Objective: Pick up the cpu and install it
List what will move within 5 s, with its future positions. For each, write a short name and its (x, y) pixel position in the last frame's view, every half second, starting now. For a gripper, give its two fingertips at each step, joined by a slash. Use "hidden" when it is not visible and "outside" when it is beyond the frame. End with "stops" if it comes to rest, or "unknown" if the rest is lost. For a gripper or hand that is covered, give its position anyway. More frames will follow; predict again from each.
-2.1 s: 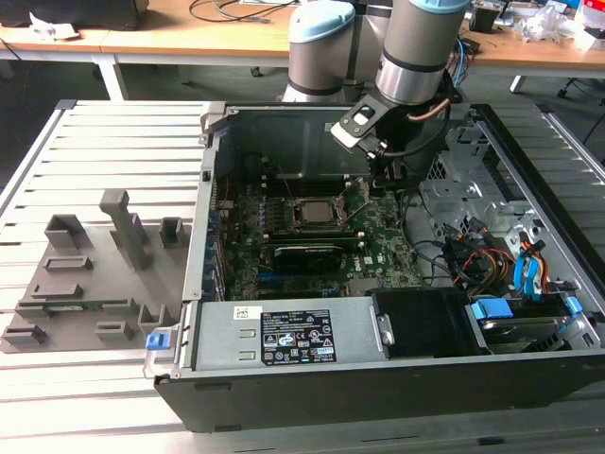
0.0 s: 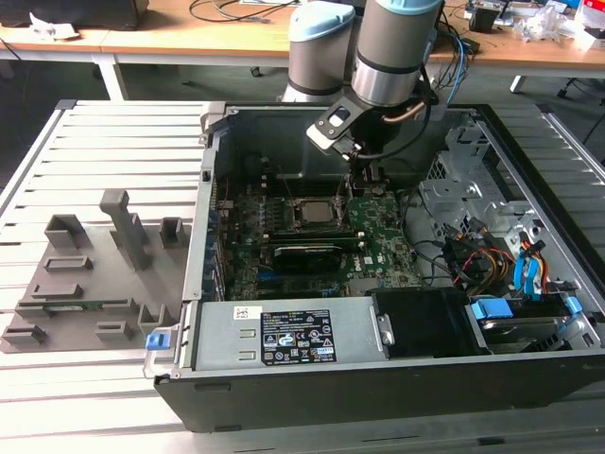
metal CPU socket load plate: (344, 196) (334, 202) (324, 208) (318, 212) stops
gripper: (354, 199)/(354, 199) (351, 199)/(351, 199) (348, 200)/(348, 199) (344, 200)/(344, 200) (339, 200)/(339, 200) (335, 201)/(335, 201) (330, 202)/(330, 201) (325, 203)/(325, 203) (322, 204)/(322, 204) (307, 216)/(307, 216) (307, 219)/(307, 218)

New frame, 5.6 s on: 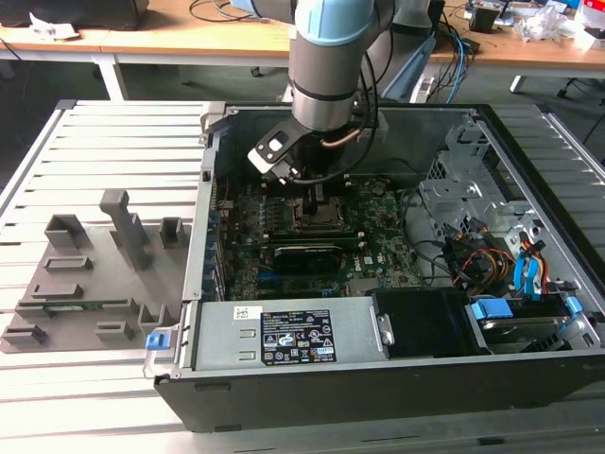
gripper: (309, 216)/(309, 216) (320, 209)/(320, 209) (322, 191)/(322, 191) stops

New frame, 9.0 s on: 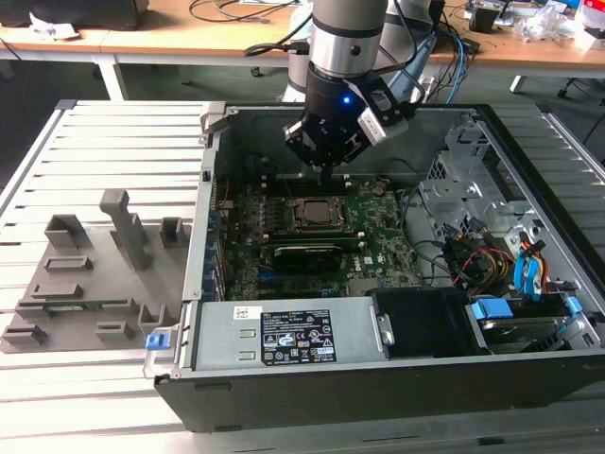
gripper: (323, 188)/(323, 188) (320, 188)/(320, 188) (313, 188)/(313, 189) (309, 189)/(309, 189) (309, 189)/(308, 189) (304, 189)/(304, 189) (298, 189)/(298, 189) (295, 188)/(295, 188) (292, 187)/(292, 187) (290, 187)/(290, 187) (287, 187)/(287, 187)

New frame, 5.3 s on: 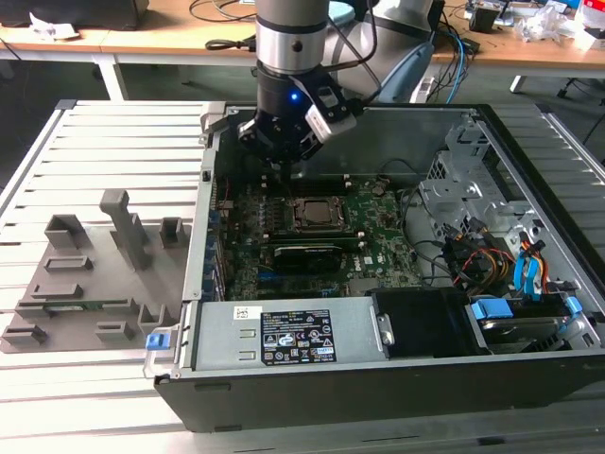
thin metal socket lever: (285, 184) (285, 184) (285, 184) (285, 184) (286, 183) (288, 183) (291, 183) (293, 183) (296, 183) (312, 190) (312, 190)
gripper: (285, 187)/(285, 187) (278, 182)/(278, 182) (274, 181)/(274, 181) (274, 178)/(274, 178) (277, 178)/(277, 178) (280, 178)/(280, 178) (284, 178)/(284, 178) (287, 178)/(286, 178) (291, 178)/(291, 178) (296, 178)/(295, 178) (299, 177)/(299, 178)

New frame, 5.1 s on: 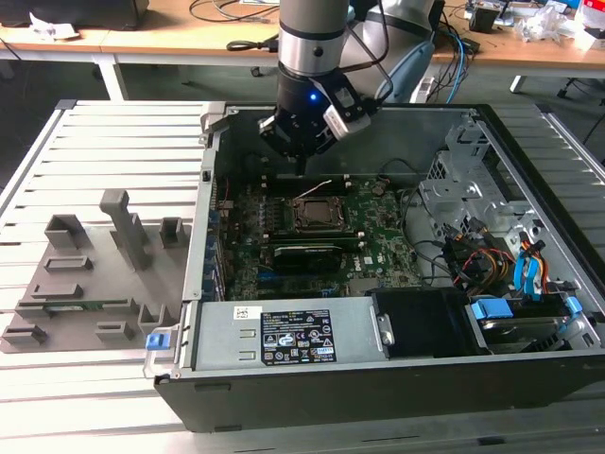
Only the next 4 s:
gripper: (300, 177)/(300, 178) (305, 177)/(305, 178) (311, 179)/(311, 179) (312, 184)/(312, 184) (311, 188)/(311, 188) (311, 190)/(310, 190) (310, 190)/(310, 190) (313, 192)/(312, 192) (318, 194)/(318, 194)

